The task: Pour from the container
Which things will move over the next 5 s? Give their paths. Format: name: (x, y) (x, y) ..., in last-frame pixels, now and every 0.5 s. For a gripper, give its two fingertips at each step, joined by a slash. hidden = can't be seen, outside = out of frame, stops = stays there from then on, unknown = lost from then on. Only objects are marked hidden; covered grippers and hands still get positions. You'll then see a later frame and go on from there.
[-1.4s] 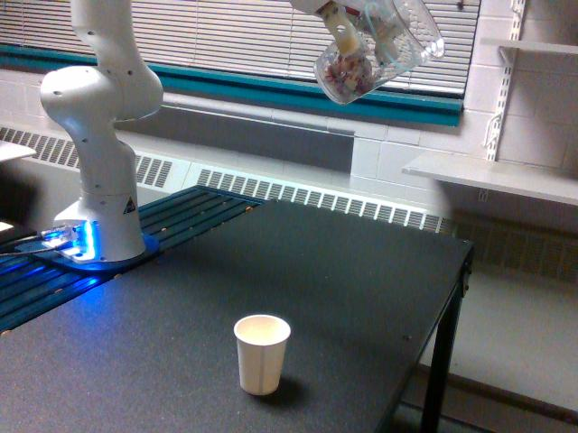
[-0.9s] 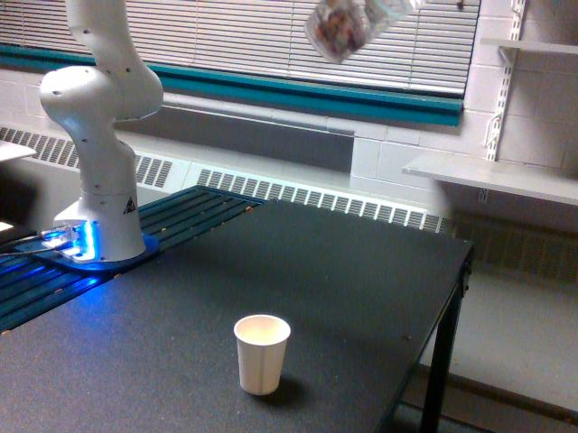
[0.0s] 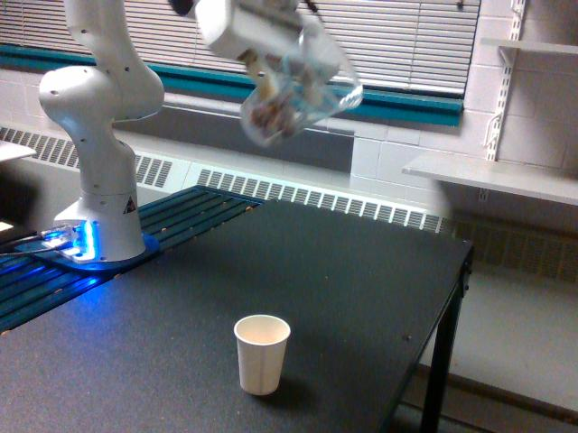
clear plastic container: (301, 94) (260, 143) (240, 165) (228, 186) (215, 209) (210, 230) (219, 248) (223, 253) (220, 256) (222, 264) (224, 268)
red and white candies: (273, 119) (232, 166) (212, 184) (199, 203) (188, 220) (184, 239) (199, 258) (207, 262) (205, 265) (208, 273) (211, 276)
gripper: (298, 105)/(302, 105) (255, 157)/(260, 157) (236, 176)/(240, 177) (225, 195)/(229, 195) (212, 217)/(216, 217) (205, 235)/(209, 235) (213, 253)/(216, 253) (223, 255)/(226, 255) (214, 257)/(217, 257) (218, 265)/(220, 265) (223, 271)/(225, 271)

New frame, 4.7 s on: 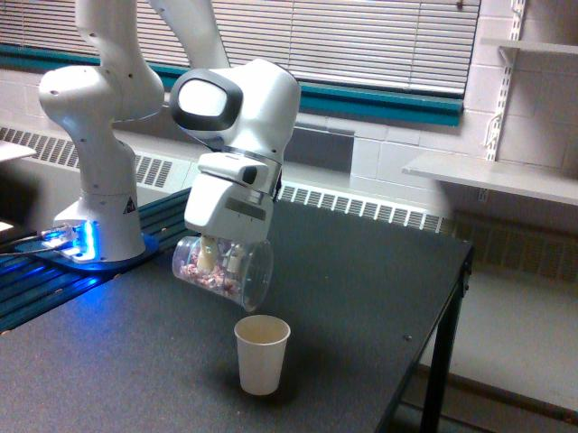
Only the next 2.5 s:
red and white candies: (210, 277) (212, 276) (220, 280) (233, 292) (251, 318) (252, 298)

